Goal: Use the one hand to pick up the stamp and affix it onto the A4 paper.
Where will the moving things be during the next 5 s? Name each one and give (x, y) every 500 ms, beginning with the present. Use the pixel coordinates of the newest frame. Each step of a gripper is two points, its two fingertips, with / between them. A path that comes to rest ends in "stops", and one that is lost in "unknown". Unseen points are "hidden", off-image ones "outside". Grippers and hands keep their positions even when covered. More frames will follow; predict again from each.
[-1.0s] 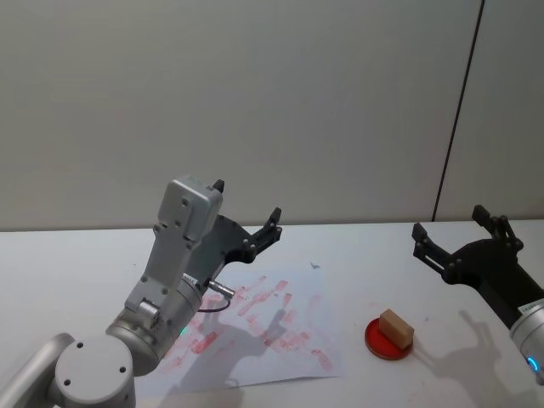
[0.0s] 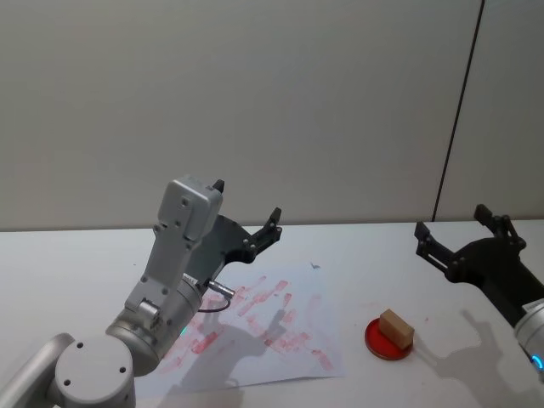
wooden block stamp: (396, 329) (396, 329) (396, 329) (396, 329) (396, 329) (396, 329) (396, 329) (397, 328) (379, 303) (329, 277) (294, 296)
robot's right gripper: (423, 230)/(478, 213) (443, 251)/(494, 236) (428, 293)/(473, 273) (398, 314)/(439, 290) (383, 329)/(422, 303) (377, 333)/(414, 307) (382, 328)/(403, 312) (389, 324)/(398, 317) (376, 303)/(385, 297) (318, 267)/(327, 260) (282, 295)/(290, 288)

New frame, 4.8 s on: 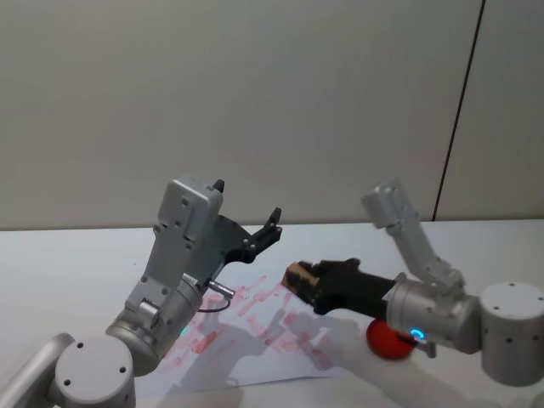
wooden block stamp: (301, 281) (285, 318) (287, 309) (289, 301) (292, 292) (336, 266) (369, 277) (390, 299) (404, 318) (405, 329) (406, 331)
robot's right gripper: (291, 280)/(299, 274) (275, 315)/(282, 308) (278, 332)/(285, 324) (284, 334)/(291, 325) (282, 292)/(289, 285) (335, 255)/(343, 248) (363, 272)/(371, 266) (387, 294)/(396, 288) (398, 314)/(407, 307) (396, 326)/(407, 318) (386, 337)/(414, 315)

